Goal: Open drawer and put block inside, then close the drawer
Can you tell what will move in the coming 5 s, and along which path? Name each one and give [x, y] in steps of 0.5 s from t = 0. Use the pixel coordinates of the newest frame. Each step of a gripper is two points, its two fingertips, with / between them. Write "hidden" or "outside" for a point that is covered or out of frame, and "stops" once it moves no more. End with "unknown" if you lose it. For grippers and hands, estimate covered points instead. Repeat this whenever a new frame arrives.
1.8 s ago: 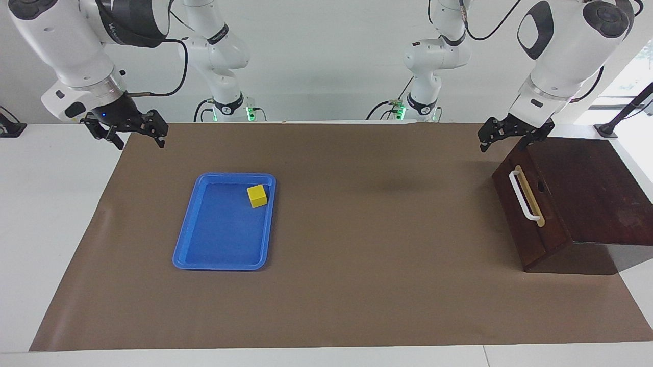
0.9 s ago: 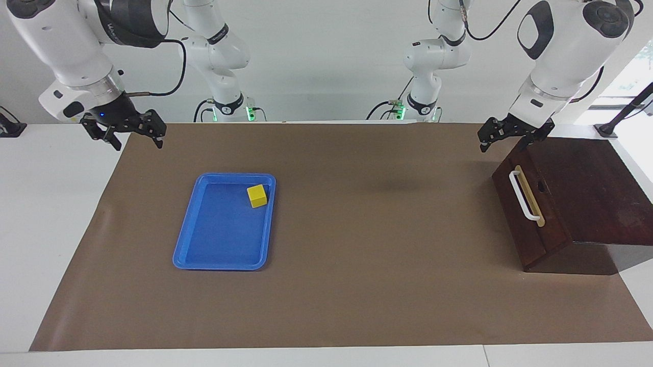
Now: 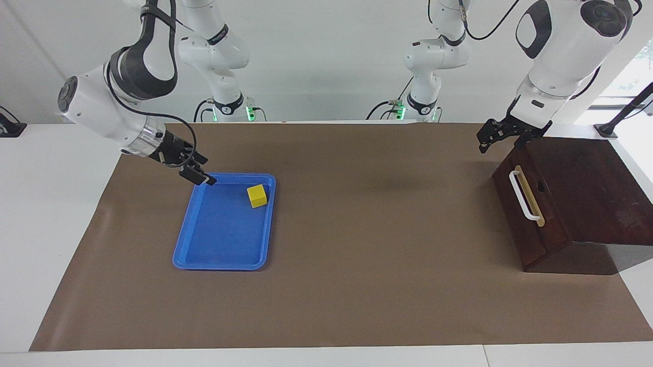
wooden drawer with white handle: [566, 200] [566, 200] [566, 200] [566, 200] [566, 200] [566, 200] [563, 200] [556, 200] [549, 199] [541, 199] [532, 198]
robot's left gripper: [484, 150]/[516, 147] [481, 173]/[515, 168] [481, 189]/[515, 185] [490, 198]/[525, 195] [496, 206]/[530, 204] [494, 207]/[528, 205] [490, 208]/[523, 206] [480, 209]/[514, 207] [474, 209]/[507, 208] [466, 209]/[498, 208] [455, 208]/[487, 207]
robot's right gripper: [204, 162]/[213, 181] [225, 175]/[230, 196] [235, 195]/[239, 219] [246, 195]/[251, 218] [246, 190]/[253, 213] [247, 184]/[254, 205] stops

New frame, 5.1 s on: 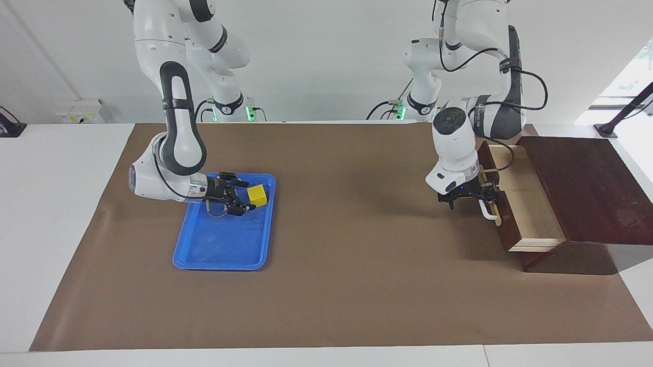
yellow block: [257, 196] [257, 196] [256, 197] [257, 199] [275, 197] [309, 192] [342, 186] [354, 182] [357, 178] [359, 177] [361, 174]
robot's left gripper: [454, 208]/[486, 206] [453, 207]/[485, 206] [449, 206]/[480, 205] [450, 205]/[482, 204] [460, 196]/[495, 195] [455, 187]/[491, 182] [438, 189]/[462, 172] [416, 196]/[423, 170] [400, 203]/[394, 175] [380, 192]/[373, 164] [374, 189]/[367, 161]
robot's right gripper: [248, 186]/[255, 207] [248, 186]/[255, 207] [252, 191]/[256, 203] [251, 195]/[254, 208] [276, 185]/[279, 200] [321, 180]/[323, 196] [347, 177]/[348, 193] [348, 175]/[349, 191] [352, 171]/[354, 187] [353, 170]/[355, 186] [358, 166]/[361, 182]

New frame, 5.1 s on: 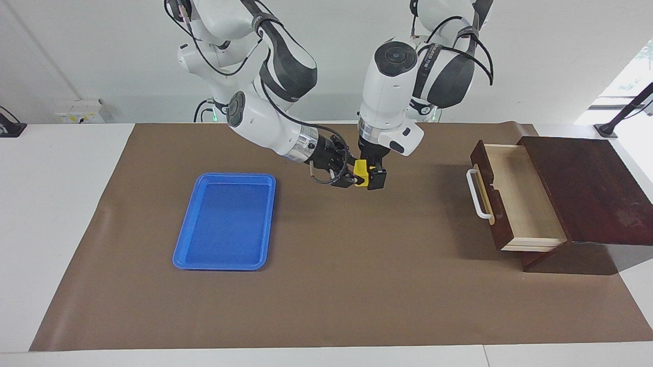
yellow block: [362, 173] [362, 173] [362, 173] [366, 175] [400, 184] [457, 189] [515, 183] [521, 182] [514, 187] stops
robot's left gripper: [373, 188]/[365, 161] [372, 187]/[366, 165] [371, 185]/[366, 168] [372, 185]/[367, 169] [393, 192]/[388, 175] [468, 203]/[461, 185] [527, 191]/[521, 173] [529, 191]/[522, 175] [521, 195]/[514, 179] [516, 200]/[509, 185] [517, 199]/[510, 184]
robot's right gripper: [359, 166]/[361, 181] [358, 166]/[361, 181] [358, 166]/[361, 182] [359, 161]/[363, 182] [359, 157]/[364, 183] [334, 173]/[334, 201] [251, 189]/[257, 214] [190, 175]/[215, 187] [142, 150]/[179, 151] [138, 127]/[176, 124] [126, 136]/[163, 134]

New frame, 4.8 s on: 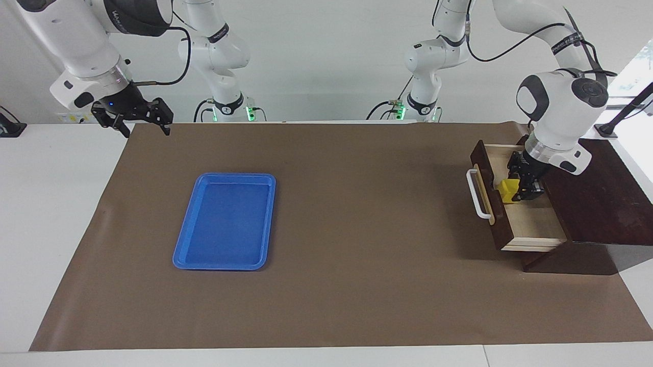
wooden drawer with white handle: [523, 198] [523, 198] [523, 198] [523, 198] [523, 198] [523, 198] [523, 198] [528, 198] [552, 199] [561, 199] [566, 200]
robot's left gripper: [516, 199]/[510, 185] [518, 199]/[511, 184] [517, 199]/[510, 185] [515, 199]/[509, 184] [528, 191]/[517, 166] [505, 184]/[497, 158] [484, 201]/[477, 175] [499, 203]/[490, 178] [526, 202]/[516, 178] [543, 199]/[532, 175] [542, 192]/[534, 168]

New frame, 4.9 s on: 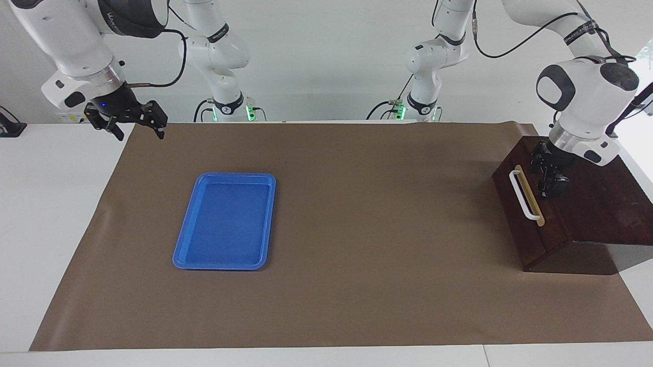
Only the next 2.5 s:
robot's left gripper: [541, 197]/[532, 173] [527, 176]/[529, 153] [521, 164]/[537, 149] [510, 154]/[540, 148] [508, 148]/[540, 144] [495, 148]/[529, 146]

